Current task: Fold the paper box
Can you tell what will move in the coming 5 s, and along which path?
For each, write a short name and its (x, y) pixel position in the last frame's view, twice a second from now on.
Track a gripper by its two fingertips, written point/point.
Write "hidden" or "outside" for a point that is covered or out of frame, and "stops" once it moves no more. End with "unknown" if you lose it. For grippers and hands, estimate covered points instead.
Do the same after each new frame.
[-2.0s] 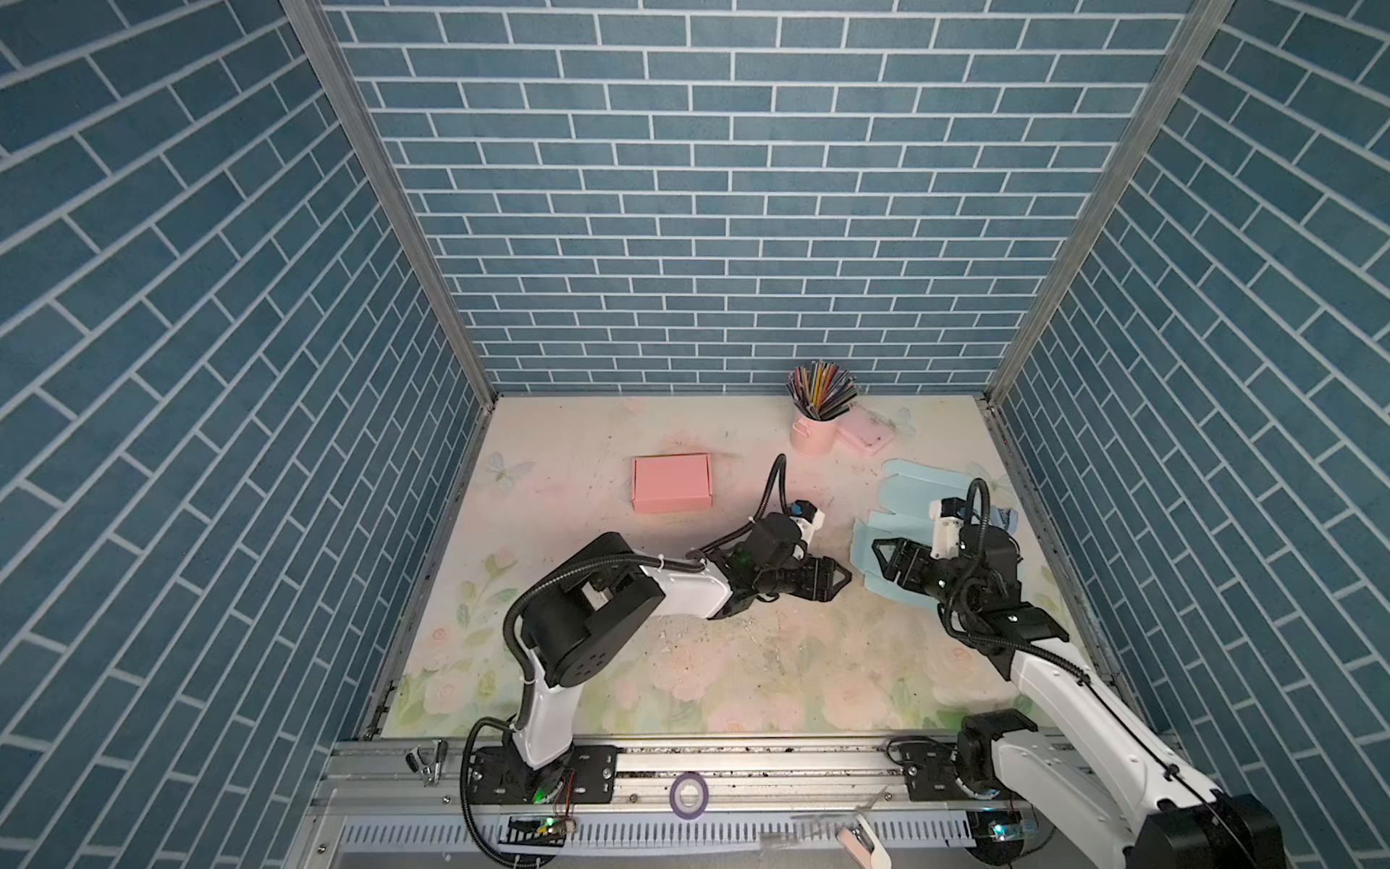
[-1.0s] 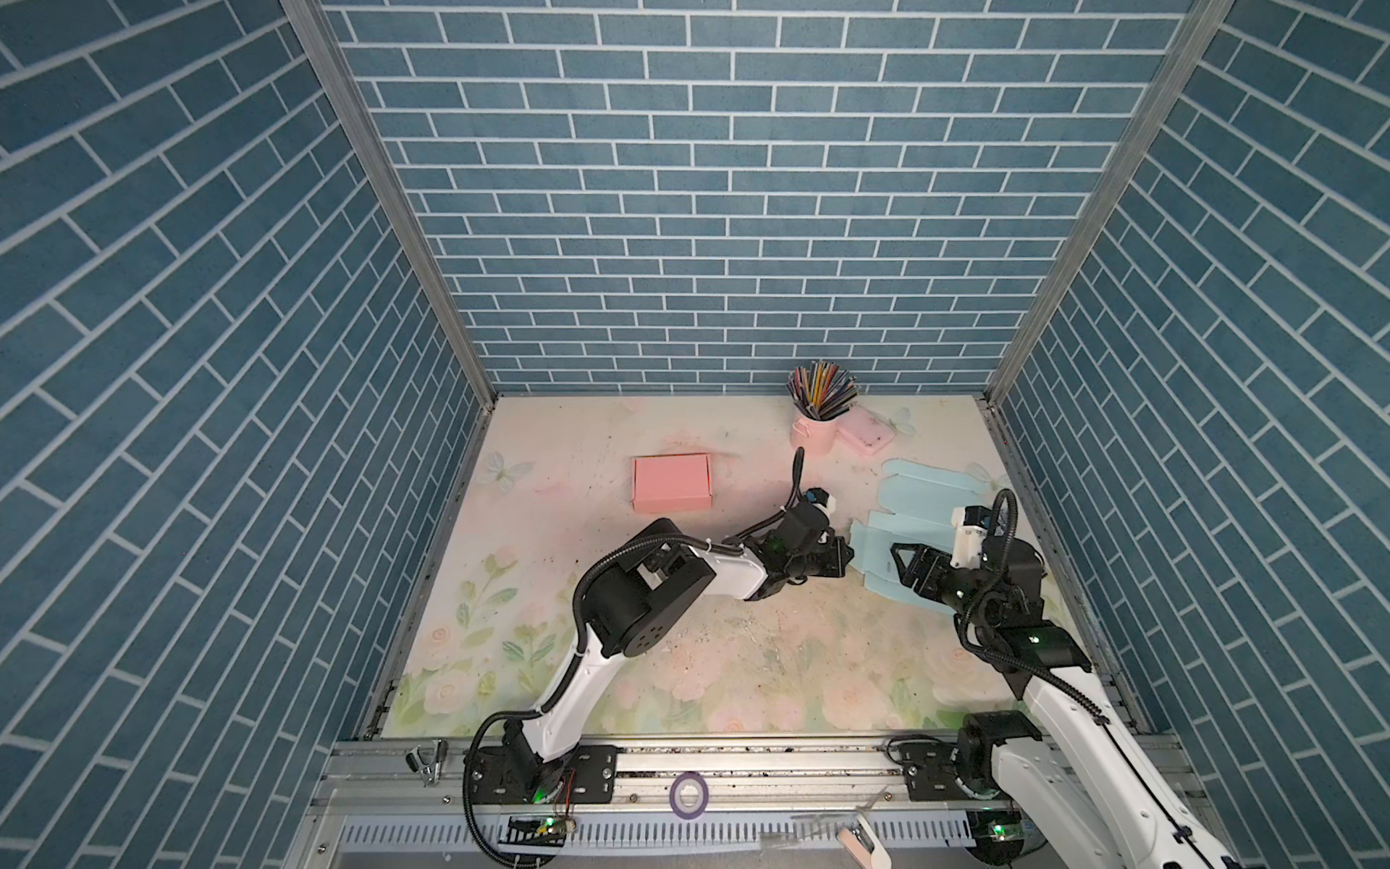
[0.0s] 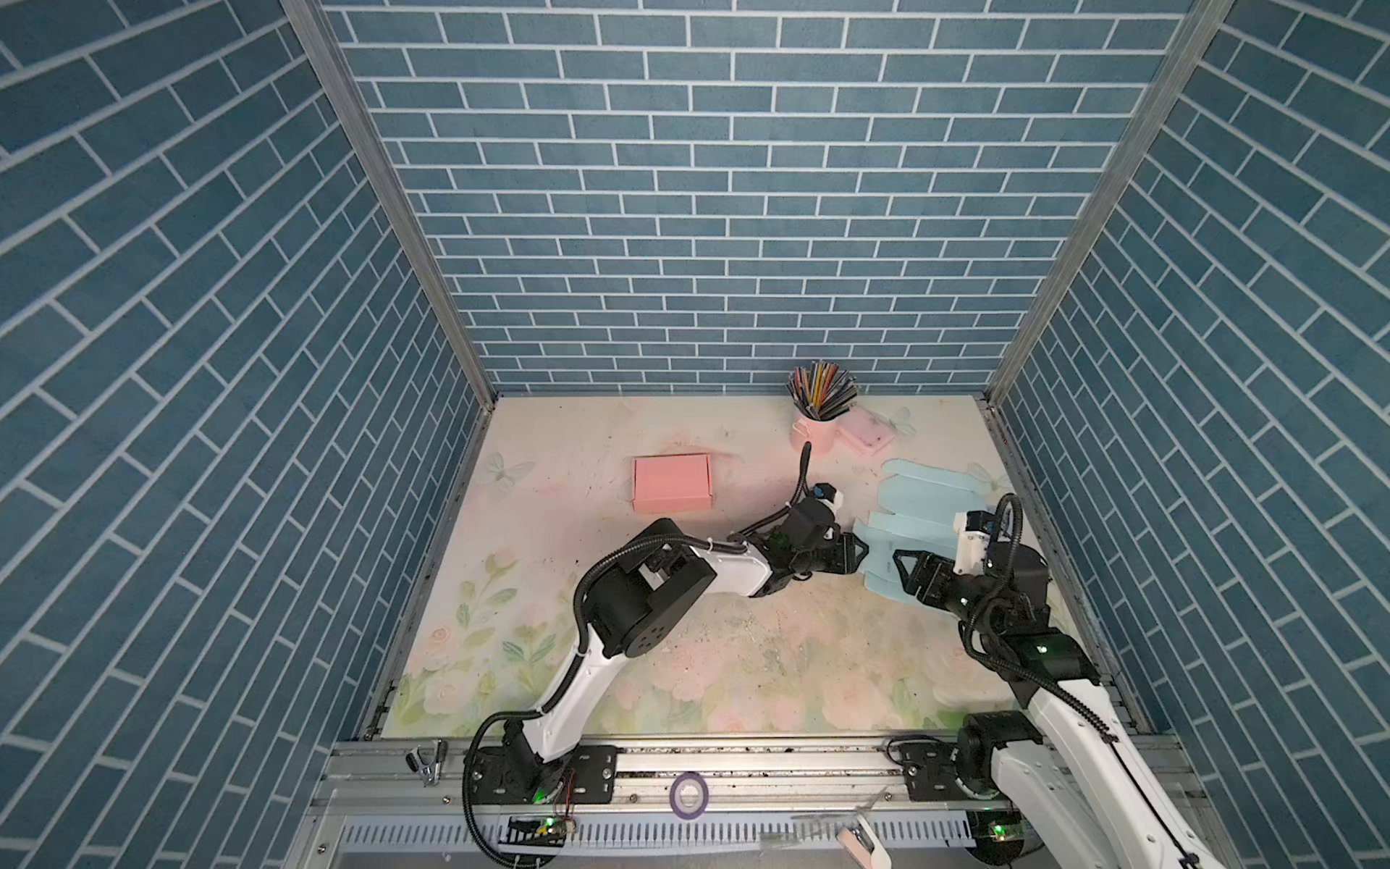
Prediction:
light blue paper box blank: (923, 534) (922, 544) (913, 553) (862, 570) (813, 583) (797, 595) (808, 606) stops
robot's left gripper: (847, 546)/(867, 548) (858, 547)/(860, 547) (846, 550)/(847, 550) (782, 578)/(783, 578) (731, 597)/(732, 597) (718, 615)/(719, 615) (730, 625)/(743, 626) (726, 615)/(766, 624) (719, 549)/(756, 560) (740, 523)/(770, 532) (759, 504)/(787, 512)
robot's right gripper: (897, 553)/(927, 564) (896, 553)/(926, 563) (898, 551)/(928, 561) (898, 546)/(928, 556) (886, 555)/(913, 565) (871, 558)/(899, 566) (872, 562)/(902, 570) (866, 578)/(897, 584) (850, 638)/(882, 641) stops

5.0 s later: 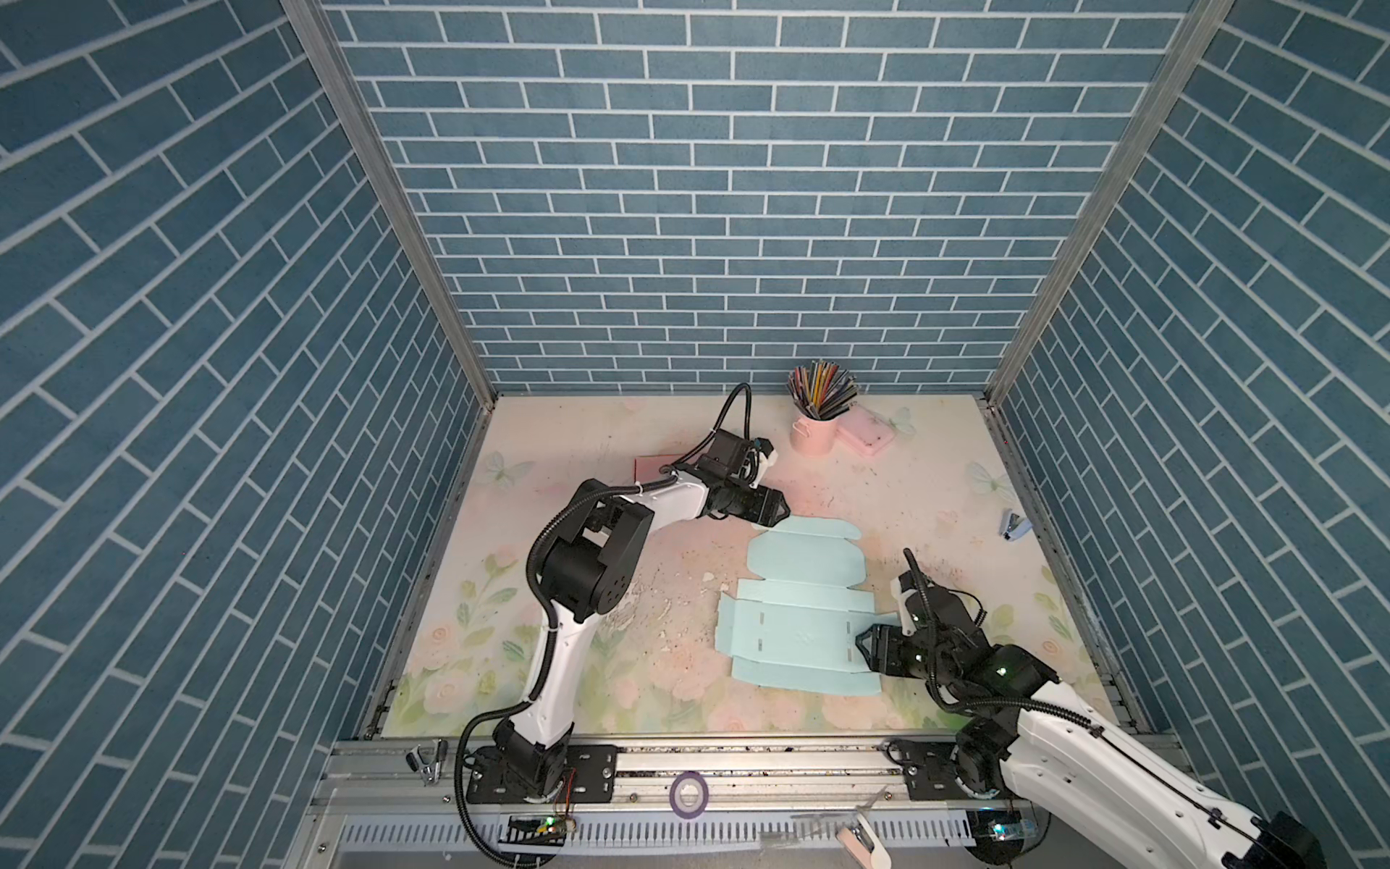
light blue paper box blank: (808, 610) (817, 625) (826, 639) (824, 641) (813, 632) (800, 615) (795, 608) stops
robot's left gripper: (759, 504)/(787, 512) (763, 520)/(782, 526) (768, 532)/(780, 535) (762, 549)/(771, 551) (727, 536)/(737, 537) (690, 536)/(708, 537) (708, 527)/(734, 532) (731, 559)/(757, 568) (734, 585)/(759, 594) stops
robot's right gripper: (857, 642)/(887, 646) (857, 643)/(886, 647) (853, 638)/(882, 643) (843, 630)/(871, 634) (812, 595)/(839, 597) (780, 557)/(805, 554) (835, 606)/(863, 605) (848, 641)/(875, 647) (855, 645)/(882, 653) (846, 640)/(869, 651) (844, 627)/(854, 633)

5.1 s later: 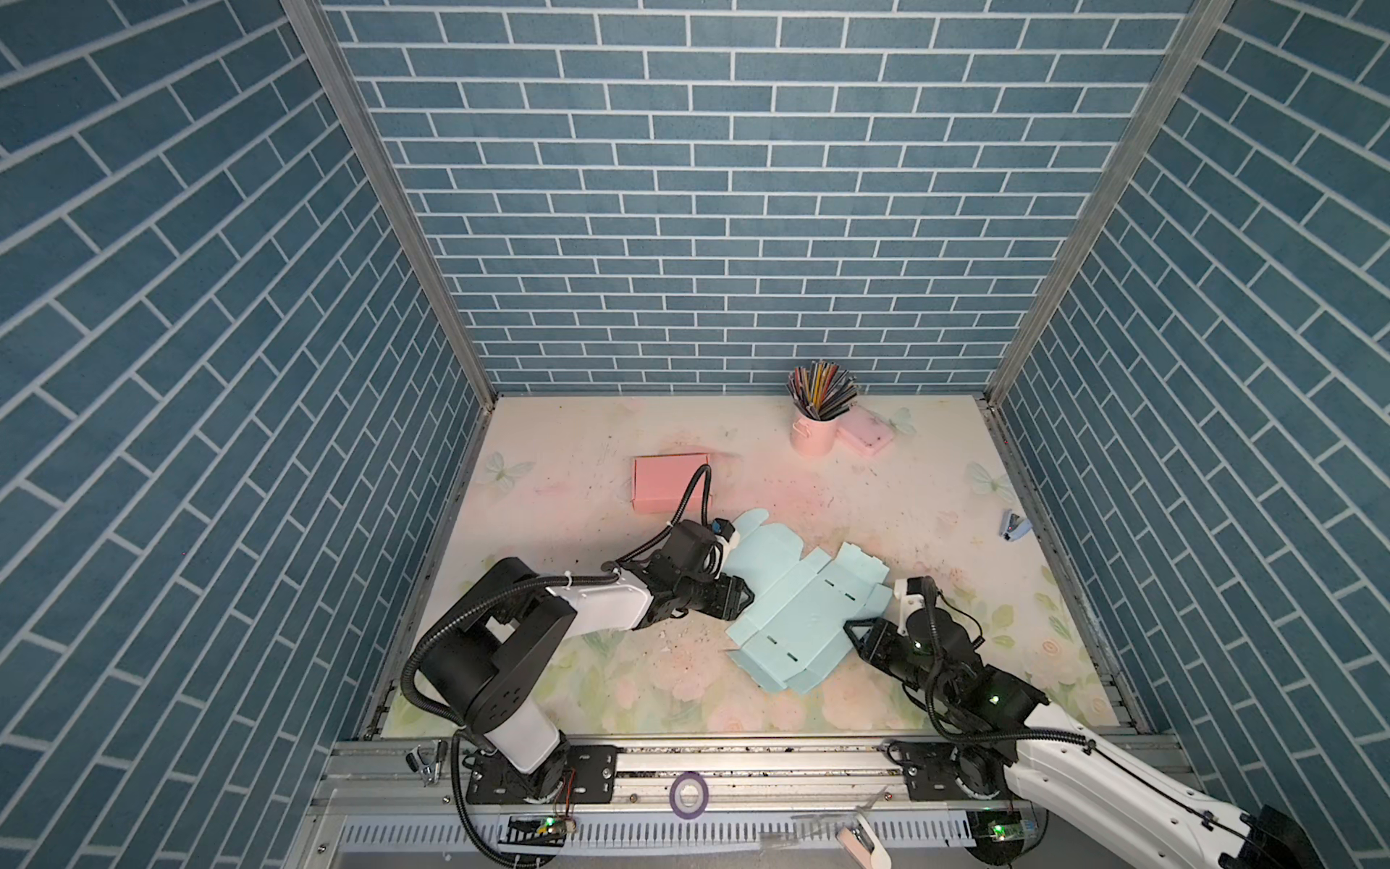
robot's left gripper: (728, 591)/(752, 599) (730, 589)/(754, 597) (699, 588)/(725, 596) (693, 593)/(719, 600) (698, 600)/(724, 607) (705, 604)/(730, 610) (712, 601)/(735, 606) (715, 598)/(738, 602) (714, 599)/(735, 603) (728, 556)/(731, 557) (738, 521)/(739, 521)
robot's right gripper: (846, 627)/(854, 632) (862, 616)/(869, 618) (863, 582)/(873, 580) (845, 563)/(855, 560) (843, 582)/(864, 587) (834, 579)/(850, 584) (834, 586)/(843, 590) (841, 582)/(848, 585) (844, 585)/(845, 585) (826, 557)/(827, 556) (807, 542)/(808, 541)

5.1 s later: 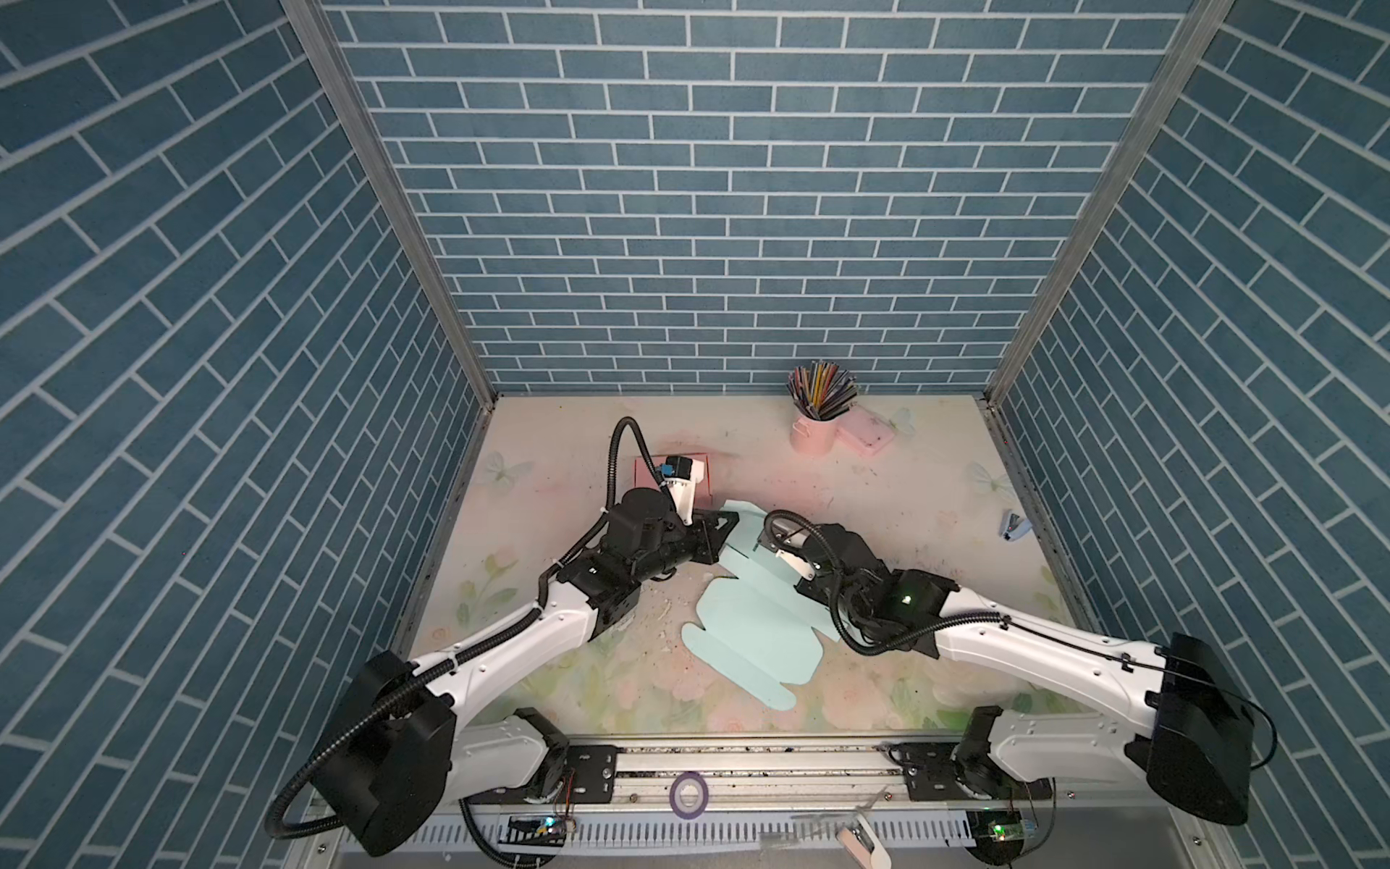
robot's left gripper: (737, 516)/(737, 516) (717, 533)/(718, 533) (718, 531)/(719, 531) (742, 544)/(744, 545) (725, 547)/(729, 548) (645, 556)/(648, 556) (664, 577)/(666, 576) (691, 576)/(694, 576) (709, 583)/(711, 583) (705, 590)/(709, 591) (650, 549)/(654, 548)
robot's right gripper: (805, 541)/(805, 540) (784, 545)/(784, 543) (784, 553)/(785, 552) (782, 553)/(782, 552) (778, 559)/(779, 558) (782, 562)/(782, 561) (782, 559)/(783, 558) (783, 559)/(783, 558) (783, 561)/(783, 560) (783, 561)/(784, 560) (774, 567)/(774, 566)

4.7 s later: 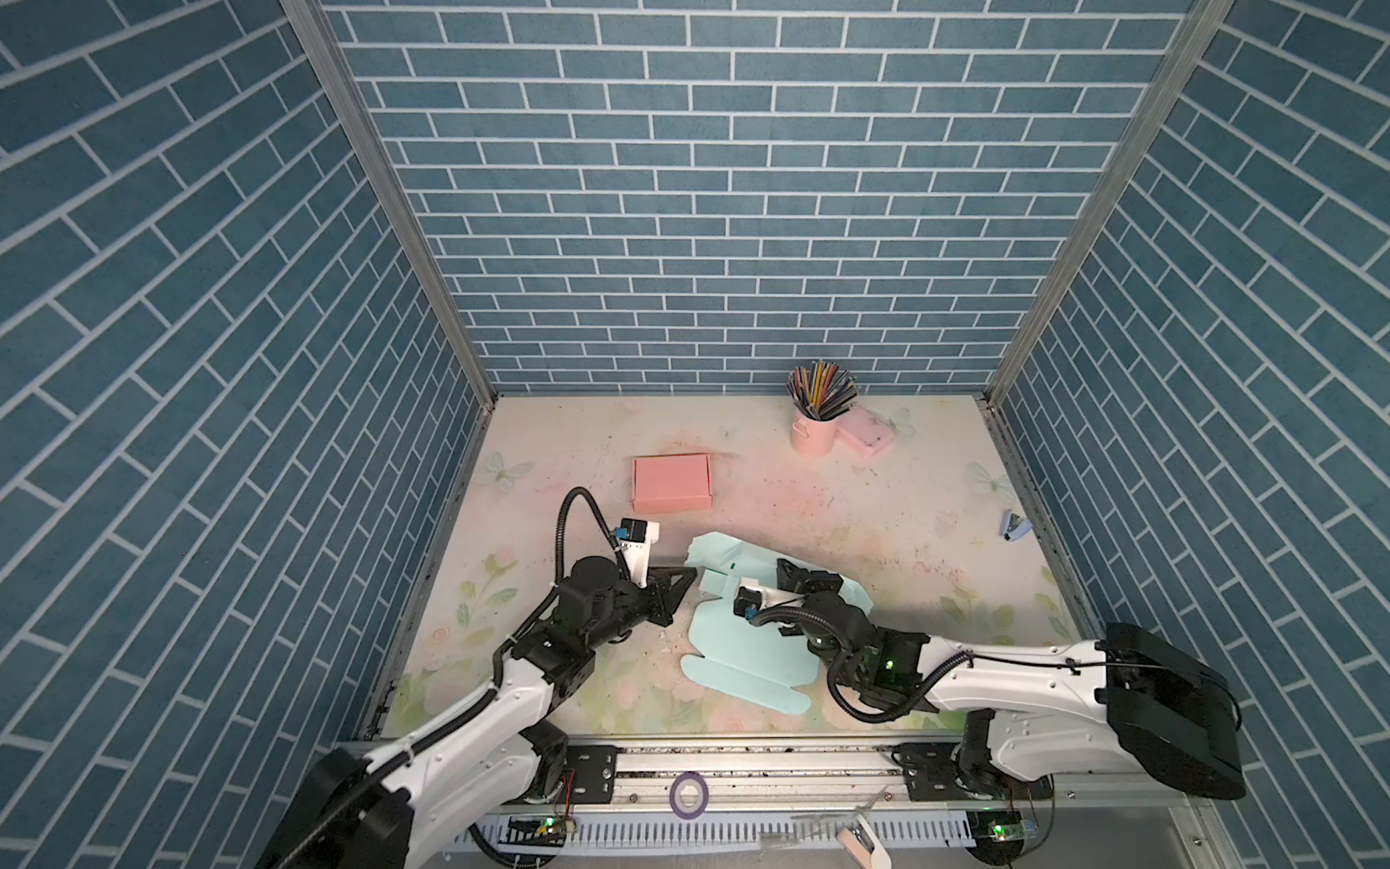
robot's left gripper: (691, 571)/(695, 571) (650, 533)/(655, 532) (685, 549)/(692, 549) (702, 570)/(710, 572) (700, 593)/(710, 596) (703, 601)/(719, 609) (704, 586)/(721, 596) (713, 585)/(720, 589) stops
robot's right gripper: (780, 563)/(781, 562) (764, 572)/(764, 571) (759, 573)/(759, 572) (754, 571)/(754, 570) (756, 571)/(756, 570) (755, 571)/(755, 570) (753, 574)/(753, 573) (752, 577)/(752, 576) (752, 579)/(752, 578) (743, 601)/(746, 584) (776, 561)/(808, 522)

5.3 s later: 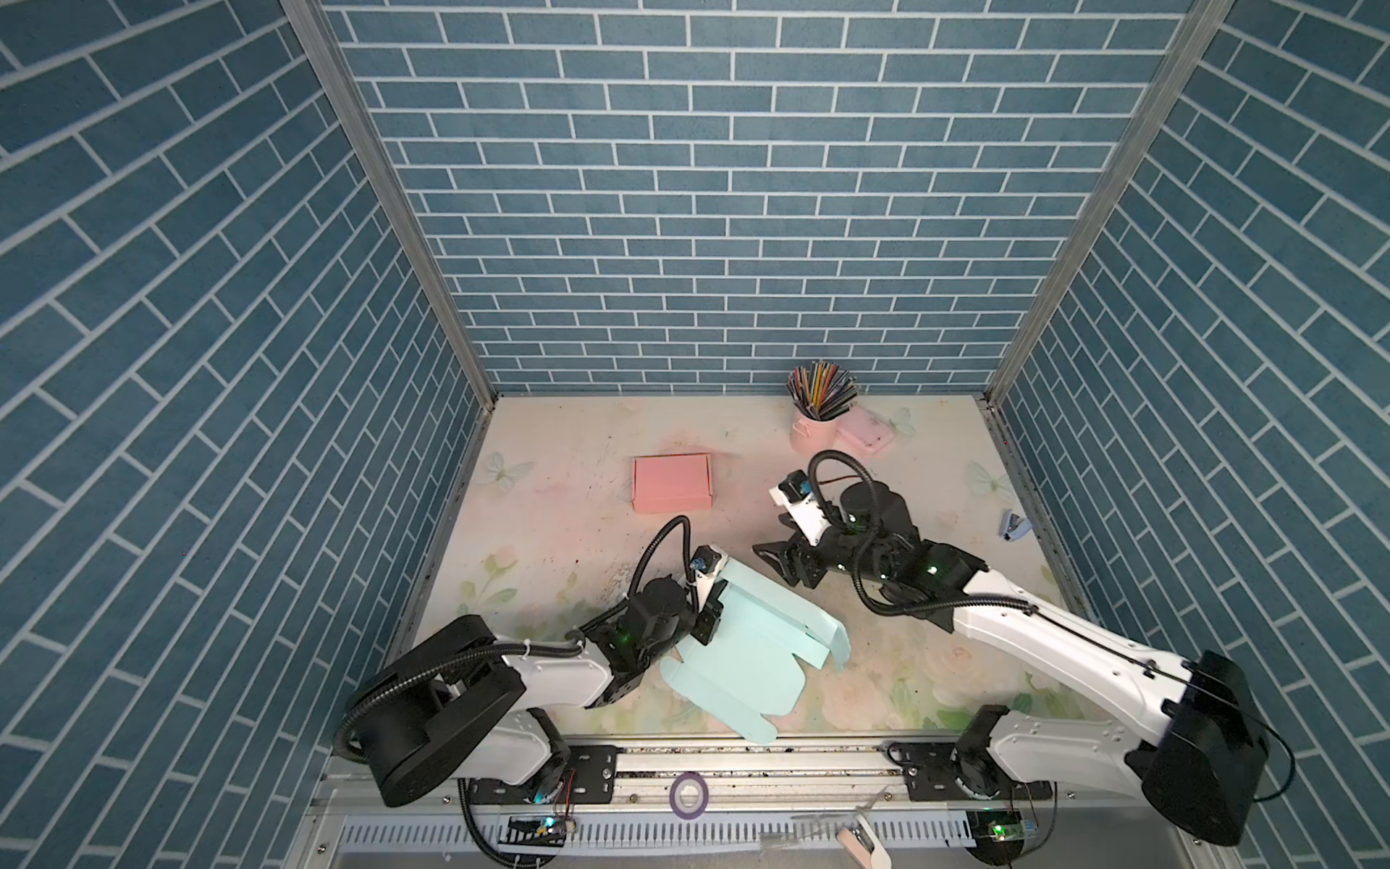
robot's right gripper: (755, 548)/(779, 520) (744, 570)/(762, 553) (737, 570)/(750, 559) (738, 567)/(751, 558) (743, 565)/(755, 556) (737, 569)/(749, 561) (737, 570)/(749, 563) (740, 567)/(752, 561) stops

